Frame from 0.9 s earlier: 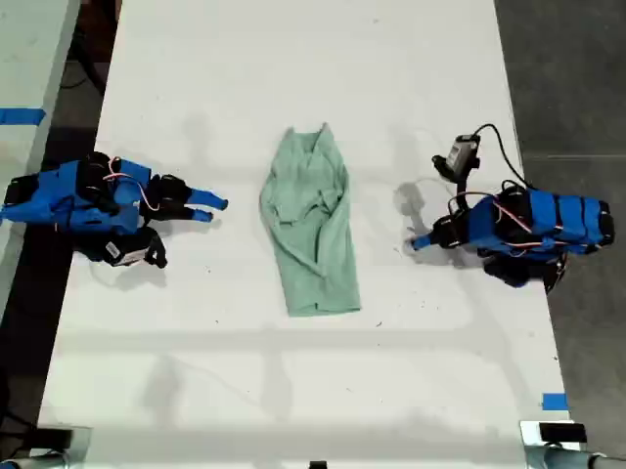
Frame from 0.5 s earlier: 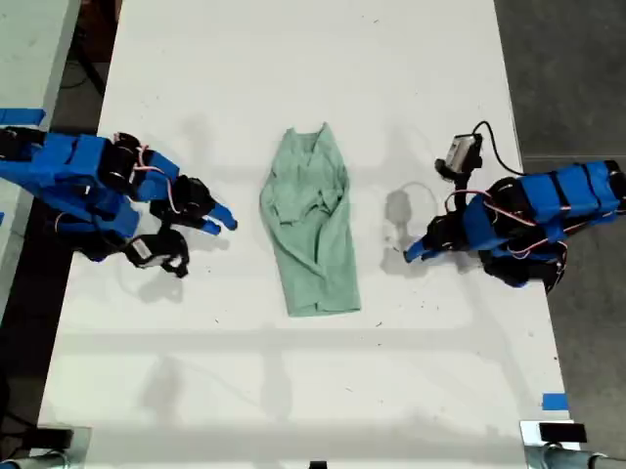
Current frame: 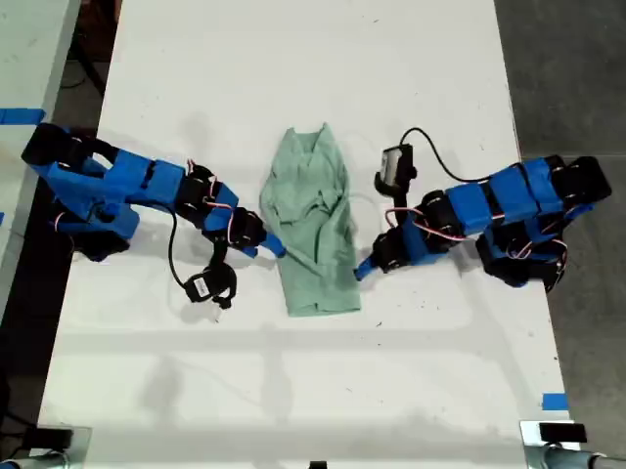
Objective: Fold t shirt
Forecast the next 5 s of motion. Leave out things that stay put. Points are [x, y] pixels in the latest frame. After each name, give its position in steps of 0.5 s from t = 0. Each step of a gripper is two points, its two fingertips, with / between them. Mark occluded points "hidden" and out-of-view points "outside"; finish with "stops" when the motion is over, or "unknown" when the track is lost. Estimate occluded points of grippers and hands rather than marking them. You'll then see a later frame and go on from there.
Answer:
green t-shirt: [311, 224] [311, 224] [311, 224] [312, 223] [309, 209] [305, 191] [302, 175] [290, 170] [286, 170] stops
robot's left gripper: [262, 255]/[279, 255] [289, 271]/[305, 273] [295, 272]/[296, 272] [293, 272]/[294, 272] [293, 269]/[294, 269] [295, 203]/[295, 203] [277, 161]/[278, 161] [261, 162]/[262, 162] [242, 140]/[256, 137] [202, 191]/[204, 190] [200, 240]/[200, 240]
robot's right gripper: [383, 267]/[365, 269] [371, 274]/[345, 278] [371, 285]/[351, 289] [356, 291]/[353, 292] [348, 278]/[345, 278] [325, 207]/[322, 207] [315, 146]/[312, 145] [332, 149]/[328, 148] [364, 145]/[338, 142] [416, 193]/[394, 190] [427, 242]/[423, 242]

